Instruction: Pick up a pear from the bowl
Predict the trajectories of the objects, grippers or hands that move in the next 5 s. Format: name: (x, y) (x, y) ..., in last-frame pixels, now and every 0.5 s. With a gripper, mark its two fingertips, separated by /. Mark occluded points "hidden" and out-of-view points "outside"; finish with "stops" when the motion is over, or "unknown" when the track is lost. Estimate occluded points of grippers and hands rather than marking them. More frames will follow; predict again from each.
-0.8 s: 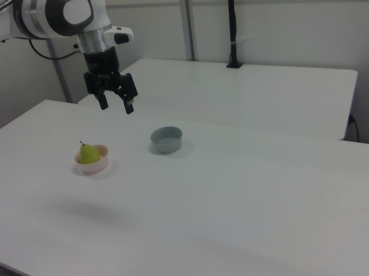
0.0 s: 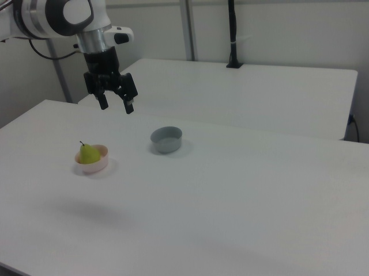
gripper: (130, 113)/(107, 109) (130, 112)/(107, 109) (126, 110)/(103, 107) (96, 105)/(72, 103) (87, 122)/(63, 121) (93, 137)/(70, 136) (97, 147)/(75, 146) (99, 153)/(78, 153) (100, 155)/(80, 155) (100, 158)/(81, 158) (100, 159)/(82, 159)

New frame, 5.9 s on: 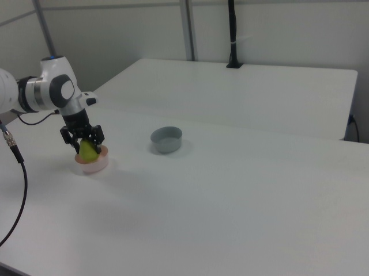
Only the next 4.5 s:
green pear: (88, 150) (96, 137) (112, 136) (138, 153) (164, 170) (170, 174) stops
gripper: (99, 153)/(81, 153) (95, 138)/(76, 138) (135, 134)/(115, 134) (176, 150)/(155, 149) (180, 174)/(159, 173) (182, 177)/(160, 176) (181, 158)/(156, 157) (147, 112)/(121, 111) (130, 109)/(106, 107) (130, 111)/(105, 108)

